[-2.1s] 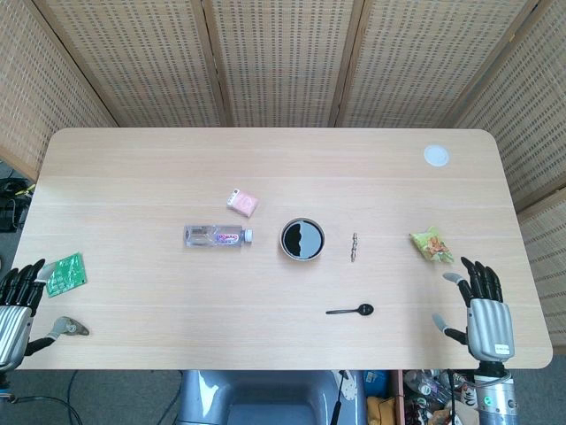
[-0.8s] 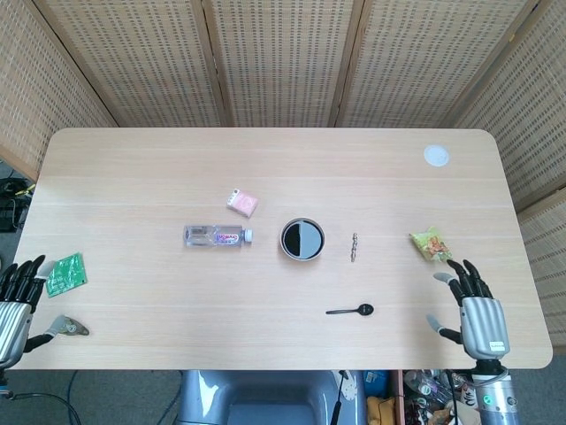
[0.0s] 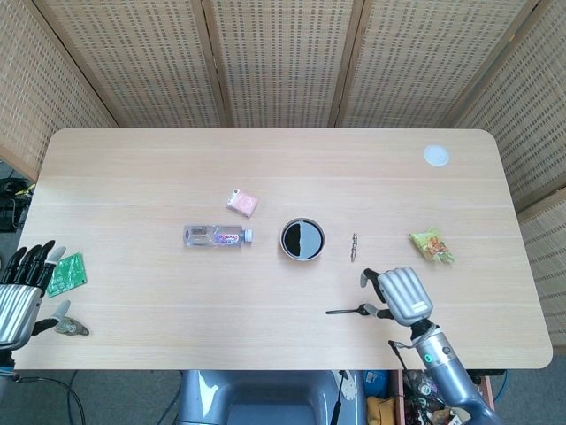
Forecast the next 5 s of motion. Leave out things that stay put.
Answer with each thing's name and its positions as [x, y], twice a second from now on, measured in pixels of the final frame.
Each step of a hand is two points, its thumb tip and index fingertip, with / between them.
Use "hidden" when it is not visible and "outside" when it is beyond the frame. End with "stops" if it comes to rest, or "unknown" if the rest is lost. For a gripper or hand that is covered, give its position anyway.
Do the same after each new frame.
black plastic spoon: [352, 311] [352, 311] [352, 311] [352, 311] [352, 311] [352, 311] [351, 310] [349, 306] [348, 302] [348, 289] [344, 263]
left robot hand: [68, 302]/[64, 248] [73, 297]/[70, 243] [75, 297]/[73, 243] [75, 297]/[74, 243] [76, 297]/[74, 244] [75, 298]/[73, 245] [72, 299]/[70, 246] stops
right robot hand: [365, 306]/[362, 285] [344, 307]/[341, 294] [340, 310]/[338, 300] [341, 313]/[340, 303] [341, 313]/[339, 305] [339, 314]/[336, 305] [338, 314]/[334, 306] [337, 313]/[334, 306] [338, 312]/[335, 306] [337, 299]/[333, 294] [334, 268]/[329, 266]

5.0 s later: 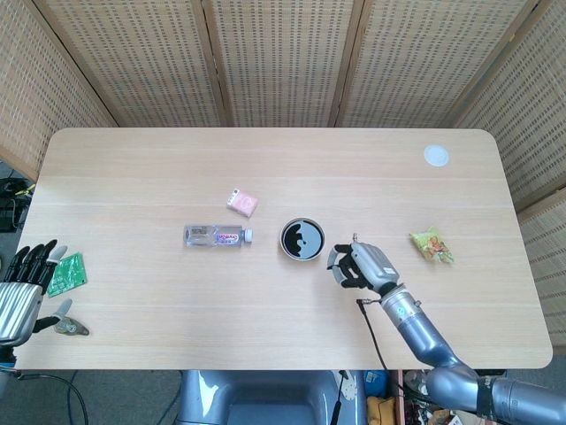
black plastic spoon: [344, 263] [325, 244] [305, 236] [296, 236] [297, 237] [305, 235] [301, 237] [302, 234] [297, 240] [304, 235] [307, 236]
left robot hand: [70, 300]/[66, 247] [68, 301]/[64, 248] [63, 304]/[57, 251] [59, 307]/[52, 254] stops
right robot hand: [334, 268]/[329, 266] [314, 244]/[315, 235] [294, 239]/[290, 233] [284, 238]/[280, 232] [285, 238]/[282, 232] [295, 234]/[292, 228] [291, 237]/[288, 232] [293, 232]/[290, 227] [287, 242]/[284, 235] [297, 232]/[294, 226] [300, 235]/[297, 228]

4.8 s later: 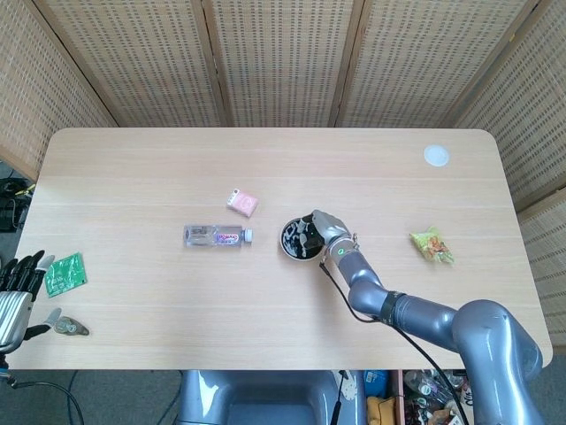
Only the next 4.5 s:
black plastic spoon: [309, 236] [304, 235] [308, 235] [303, 240] [307, 238] [305, 240] [304, 246] [298, 251] stops
right robot hand: [302, 236]/[299, 229] [296, 233]/[293, 227] [301, 232]/[298, 226] [294, 241]/[291, 235] [300, 237]/[296, 230] [298, 238]/[295, 232] [298, 247]/[295, 236] [304, 250]/[302, 230] [328, 236]/[330, 214] [371, 237]/[376, 214]

